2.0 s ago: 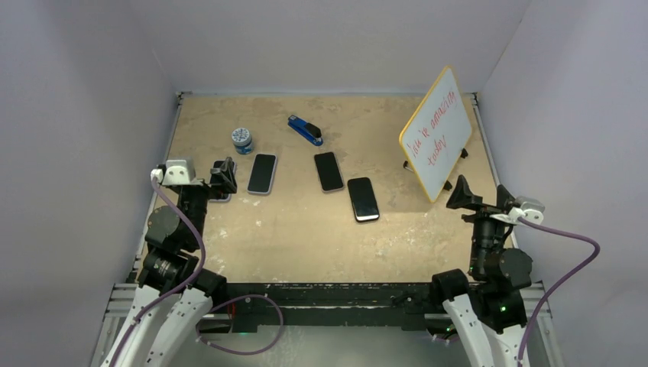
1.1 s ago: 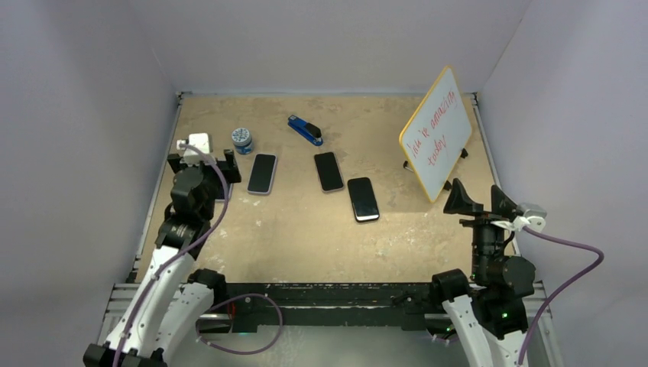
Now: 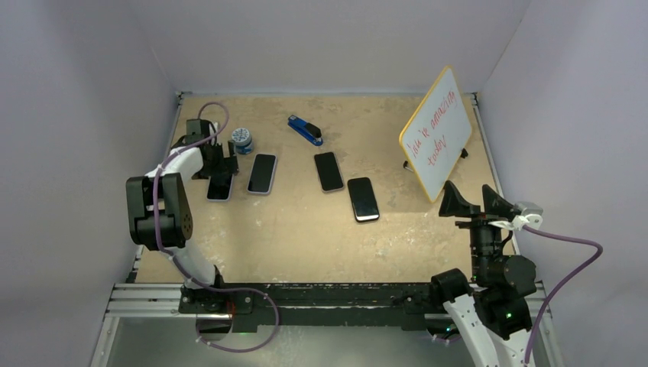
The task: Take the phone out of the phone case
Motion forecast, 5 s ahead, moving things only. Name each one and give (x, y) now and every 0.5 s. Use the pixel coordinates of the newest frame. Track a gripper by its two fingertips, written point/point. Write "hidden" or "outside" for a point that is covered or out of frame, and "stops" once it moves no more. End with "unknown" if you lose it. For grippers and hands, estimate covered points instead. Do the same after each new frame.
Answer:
black smartphone: (222, 181) (222, 181) (222, 181) (228, 185) (248, 185) (264, 183) (272, 194) (282, 199) (294, 200) (307, 203) (321, 205)
lavender phone case: (222, 181) (222, 181) (222, 181) (228, 185) (248, 185) (264, 183) (273, 194) (283, 199) (295, 200) (308, 203) (321, 205)
robot's left gripper: (208, 176)/(236, 172) (209, 179)/(236, 176) (211, 180)/(234, 178) (219, 183)/(238, 180) (237, 181)/(254, 175) (257, 183)/(271, 174) (266, 197)/(277, 186) (278, 200)/(288, 189) (281, 202)/(291, 193) (284, 207)/(296, 202) (284, 192)/(298, 197)
robot's right gripper: (448, 179)/(482, 182) (448, 179)/(482, 182) (448, 179)/(482, 182) (439, 177)/(473, 180) (399, 192)/(426, 189) (368, 206)/(386, 199) (321, 220)/(341, 208) (284, 220)/(307, 207) (288, 213)/(296, 209) (300, 218)/(301, 218) (330, 215)/(331, 214)

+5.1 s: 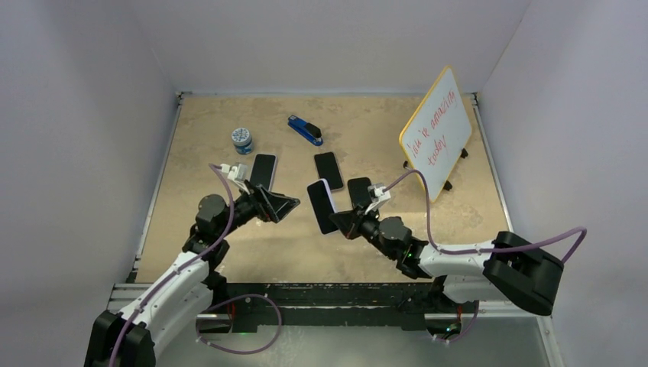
black smartphone: (323, 206) (313, 206) (305, 210) (298, 208) (293, 199) (288, 191) (287, 188) (287, 188) (290, 190) (299, 203) (306, 212)
lavender phone case: (323, 206) (313, 206) (305, 210) (298, 208) (293, 199) (288, 191) (287, 188) (287, 188) (290, 190) (299, 203) (306, 212)
robot's left gripper: (285, 194)/(298, 199) (292, 202)/(301, 207) (296, 199)/(300, 205) (297, 199)/(298, 200) (292, 195)/(292, 195) (284, 182)/(284, 181) (282, 179)/(282, 178) (283, 181)/(283, 180) (285, 181)/(285, 180) (293, 189)/(293, 188) (304, 200)/(304, 199)
robot's right gripper: (331, 215)/(332, 214) (323, 211)/(324, 211) (314, 218)/(314, 218) (310, 215)/(310, 214) (309, 213)/(311, 208) (303, 223)/(307, 218) (295, 222)/(299, 216) (295, 219)/(298, 212) (296, 215)/(298, 212) (300, 226)/(302, 221) (314, 223)/(315, 222)

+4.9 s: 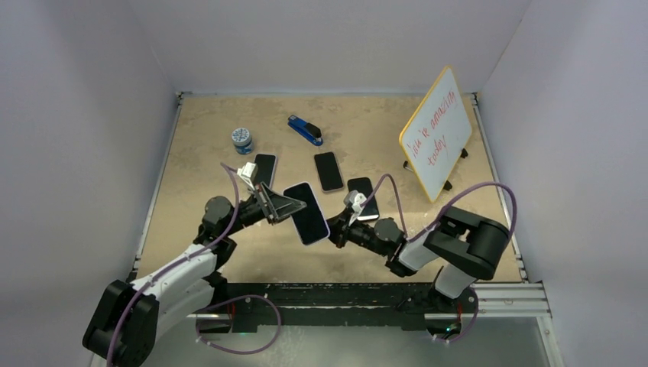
black smartphone: (307, 214) (298, 198) (295, 198) (294, 202) (295, 203) (295, 204) (296, 205) (298, 205) stops
lavender phone case: (307, 214) (298, 198) (295, 198) (294, 202) (295, 203) (295, 204) (296, 205) (298, 205) stops
robot's left gripper: (305, 203)/(305, 202) (298, 182)/(299, 182) (298, 190)/(299, 192) (297, 194)/(298, 196) (298, 195)/(299, 197) (299, 195)/(299, 197) (300, 196)/(301, 198) (303, 200)/(303, 202) (302, 208)/(302, 210) (305, 195)/(305, 197) (307, 196)/(308, 198)
robot's right gripper: (314, 224)/(314, 224) (314, 239)/(318, 228) (307, 240)/(310, 225) (302, 240)/(303, 226) (300, 235)/(301, 230) (300, 237)/(300, 230) (300, 235)/(300, 232) (303, 236)/(303, 233) (303, 221)/(303, 218) (309, 237)/(308, 222) (307, 239)/(306, 226)

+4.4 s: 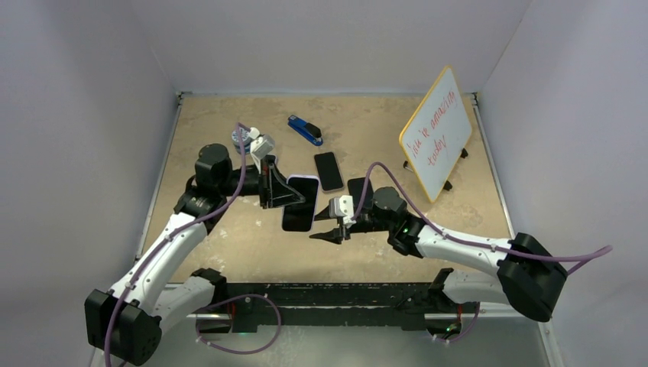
black smartphone: (300, 204) (302, 206) (305, 208) (305, 207) (303, 208) (303, 206) (304, 202) (304, 199) (305, 199) (310, 200) (315, 200)
lavender phone case: (300, 204) (302, 206) (305, 208) (305, 207) (303, 208) (303, 206) (304, 202) (304, 199) (305, 199) (310, 200) (315, 200)
robot's left gripper: (304, 195)/(305, 197) (306, 195)/(306, 197) (309, 199)/(309, 202) (310, 199)/(310, 201) (309, 200)/(309, 202) (308, 199)/(308, 200) (307, 194)/(308, 195) (307, 191)/(308, 193) (308, 192)/(308, 194) (316, 199)/(316, 200) (320, 196)/(321, 197)
robot's right gripper: (309, 236)/(308, 221) (308, 239)/(306, 226) (306, 237)/(305, 231) (307, 234)/(306, 229) (306, 228)/(305, 223) (311, 230)/(311, 227) (314, 226)/(315, 223) (317, 222)/(317, 219) (318, 221)/(318, 217) (318, 216)/(319, 212) (321, 214)/(321, 214)

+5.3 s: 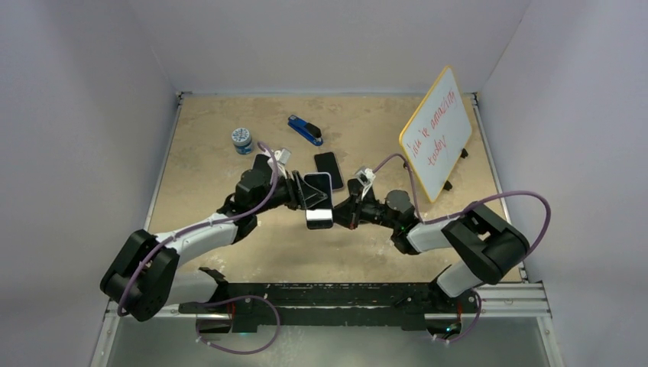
black smartphone: (319, 201) (317, 200) (315, 199) (313, 201) (312, 202) (313, 201) (314, 200) (311, 202) (310, 206) (293, 194) (254, 171)
robot's left gripper: (317, 194)/(326, 196) (300, 201)/(316, 201) (294, 213)/(316, 219) (306, 211)/(326, 222) (309, 209)/(325, 220) (307, 209)/(318, 218) (312, 208)/(317, 212) (310, 210)/(312, 212) (308, 214)/(310, 215) (294, 202)/(296, 204) (249, 184)/(252, 185)

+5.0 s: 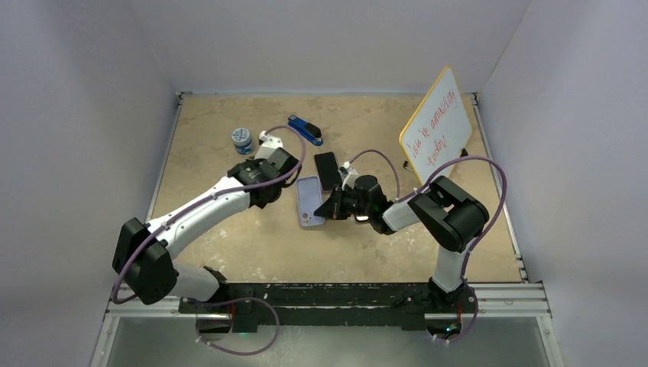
black smartphone: (253, 170) (237, 165) (228, 161) (225, 163) (221, 165) (210, 162) (204, 160) stops
lavender phone case: (310, 202) (310, 201) (309, 200) (308, 199) (308, 199) (308, 199) (308, 199) (308, 199) (307, 212) (309, 225) (313, 226)
robot's left gripper: (248, 184)/(251, 185) (212, 184)/(215, 185) (209, 169)/(211, 169) (215, 170)/(222, 172) (210, 166)/(226, 167) (207, 183)/(225, 173) (209, 183)/(223, 167) (215, 173)/(229, 157) (227, 174)/(245, 161) (235, 182)/(259, 174) (238, 184)/(263, 179)
robot's right gripper: (315, 212)/(316, 212) (315, 210)/(316, 210) (315, 211)/(315, 211) (315, 212)/(315, 211) (315, 211)/(315, 211) (314, 210)/(314, 210) (314, 211)/(315, 210) (314, 211)/(315, 211) (315, 219)/(315, 218) (317, 235)/(318, 235) (316, 233)/(332, 231)

